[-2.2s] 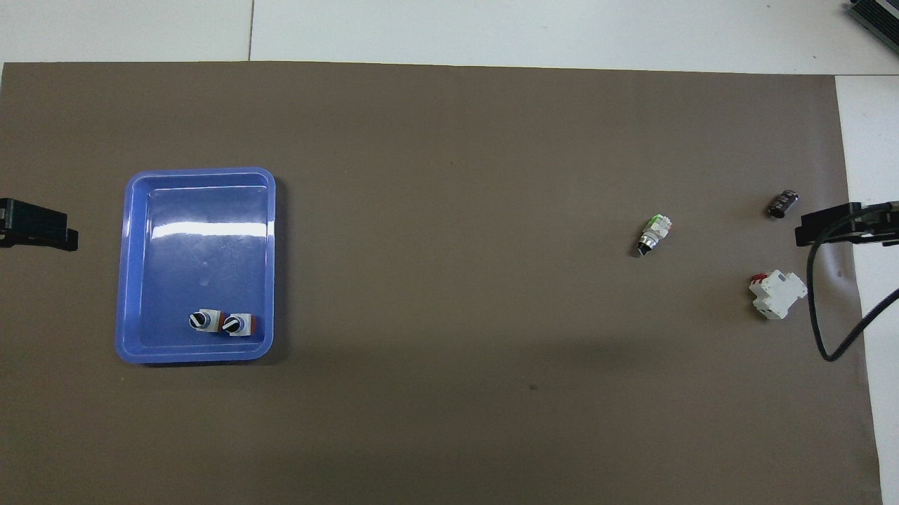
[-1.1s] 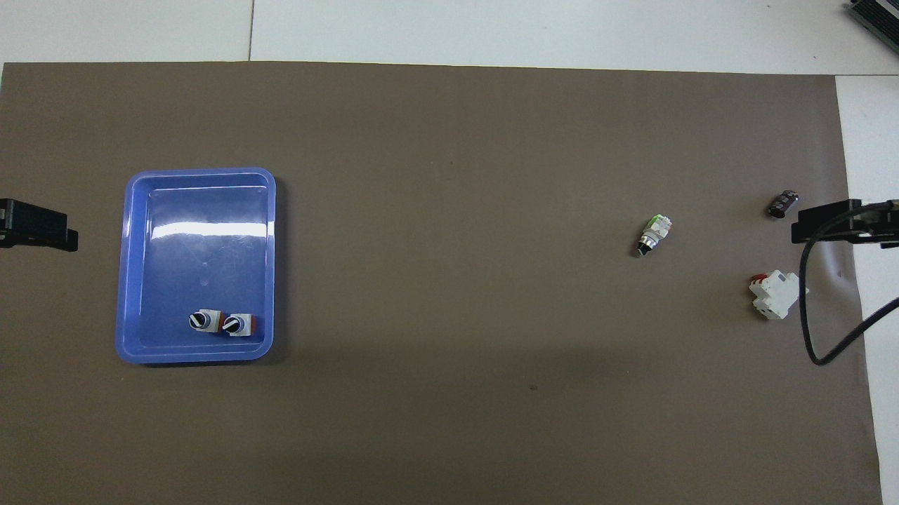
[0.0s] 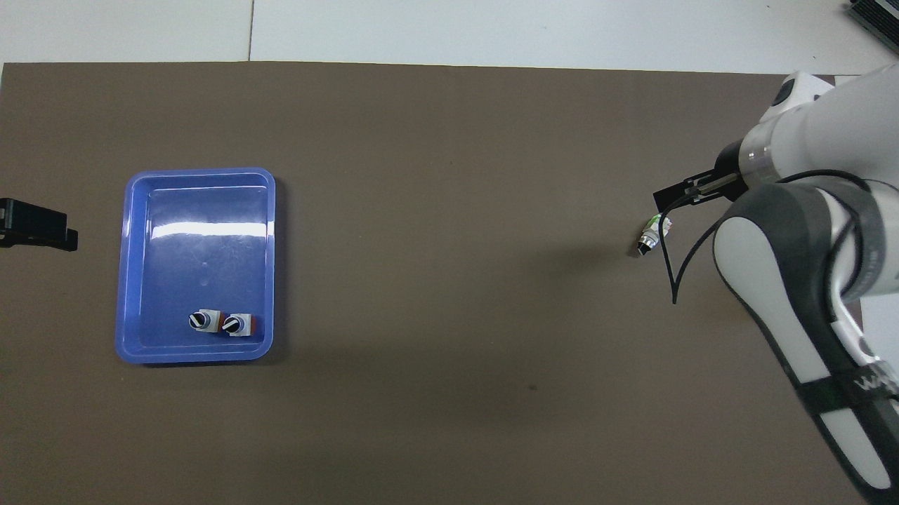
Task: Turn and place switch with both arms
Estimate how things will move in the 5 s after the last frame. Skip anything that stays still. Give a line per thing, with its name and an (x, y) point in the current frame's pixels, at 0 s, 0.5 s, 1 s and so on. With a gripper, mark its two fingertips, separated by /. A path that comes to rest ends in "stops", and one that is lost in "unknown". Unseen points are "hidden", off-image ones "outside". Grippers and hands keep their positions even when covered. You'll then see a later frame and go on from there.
white rotary switch with black knob: (655, 234) (655, 234) (655, 234) (655, 234) (655, 234) (650, 235) (594, 232) (505, 234) (396, 256) (366, 259) (368, 260)
robot's left gripper: (68, 241)/outside (68, 241)/outside (68, 241)/outside (68, 241)/outside (70, 242)/outside (79, 242)/outside (129, 242)/(47, 241) (191, 230)/(132, 222) (276, 220)/(236, 200) (295, 271)/(274, 237) (308, 263)/(291, 234)
robot's right gripper: (712, 183)/(656, 201) (679, 191)/(630, 208) (681, 234)/(634, 230) (673, 224)/(639, 216) (671, 232)/(637, 224) (654, 232)/(639, 225) (607, 235)/(599, 218) (511, 246)/(511, 222) (383, 288)/(385, 259) (369, 276)/(374, 248) (370, 279)/(374, 251)

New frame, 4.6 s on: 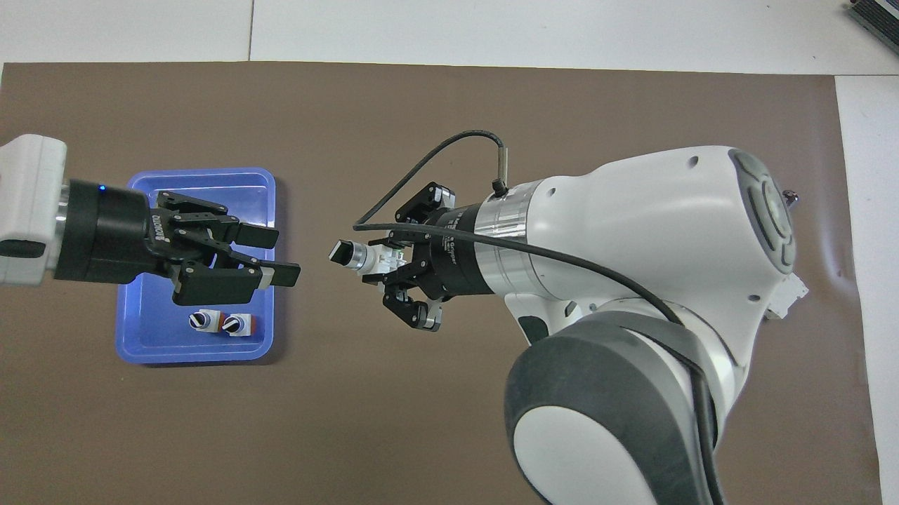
white rotary switch with black knob: (367, 257) (368, 261) (368, 262) (368, 263) (368, 264) (368, 265) (367, 268) (370, 272) stops
robot's left gripper: (293, 273)/(274, 239) (316, 256)/(298, 227) (323, 254)/(308, 230) (345, 269)/(331, 247) (344, 263)/(334, 247) (341, 260)/(339, 256) (339, 260)/(335, 259) (340, 263)/(336, 266) (344, 265)/(340, 270) stops
robot's right gripper: (369, 277)/(374, 249) (370, 280)/(374, 252) (369, 282)/(373, 254) (369, 283)/(373, 255) (370, 284)/(374, 256) (370, 285)/(374, 257) (368, 287)/(372, 259) (370, 292)/(374, 263) stops

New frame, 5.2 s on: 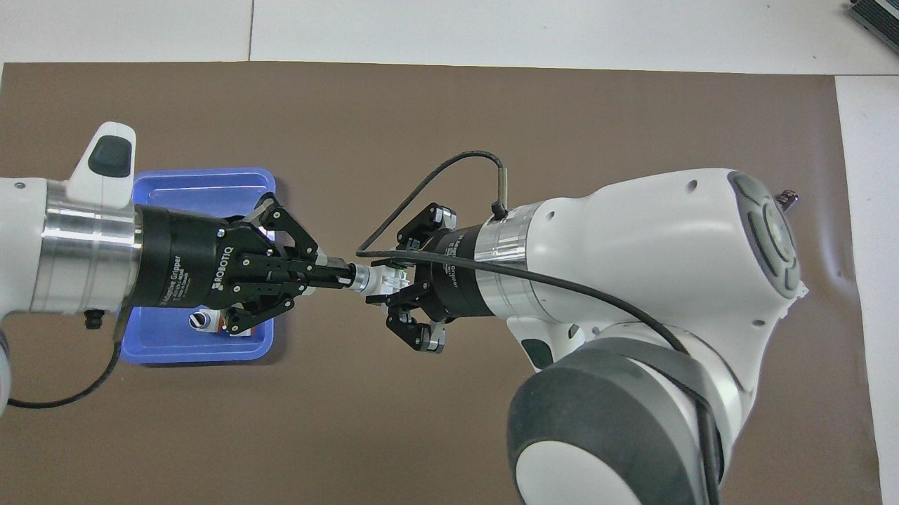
white rotary switch with black knob: (372, 279) (372, 279) (367, 281) (358, 282) (322, 284) (247, 297) (235, 288) stops
robot's left gripper: (342, 269)/(339, 276) (341, 269)/(338, 276) (338, 271)/(335, 279) (331, 272)/(328, 279) (296, 272)/(292, 278) (220, 286)/(214, 290) (220, 280)/(215, 282) (218, 270)/(213, 272) (231, 271)/(206, 283) (205, 239)/(144, 248) (134, 195)/(55, 202)
robot's right gripper: (373, 298)/(377, 269) (373, 298)/(376, 269) (369, 300)/(373, 271) (374, 311)/(380, 260) (409, 315)/(406, 232) (516, 298)/(488, 219) (624, 274)/(574, 215) (763, 249)/(696, 211) (879, 243)/(794, 227) outside/(823, 227) outside/(820, 230)

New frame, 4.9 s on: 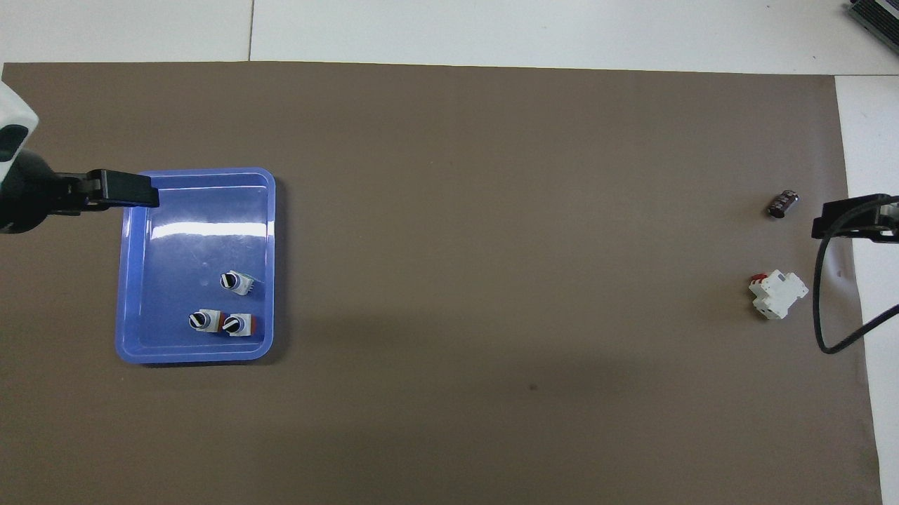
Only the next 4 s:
robot's left gripper: (149, 197)/(74, 205) (102, 200)/(18, 199) (90, 220)/(7, 213) (88, 220)/(5, 212) (81, 213)/outside (67, 220)/outside (77, 238)/outside (71, 255)/outside (57, 258)/outside
robot's right gripper: outside/(820, 229) (898, 243)/(814, 228) (898, 243)/(814, 229) (897, 245)/(813, 231) (897, 246)/(813, 232) (897, 246)/(812, 232) (879, 245)/(795, 234) (896, 260)/(812, 245) (879, 261)/(794, 248)

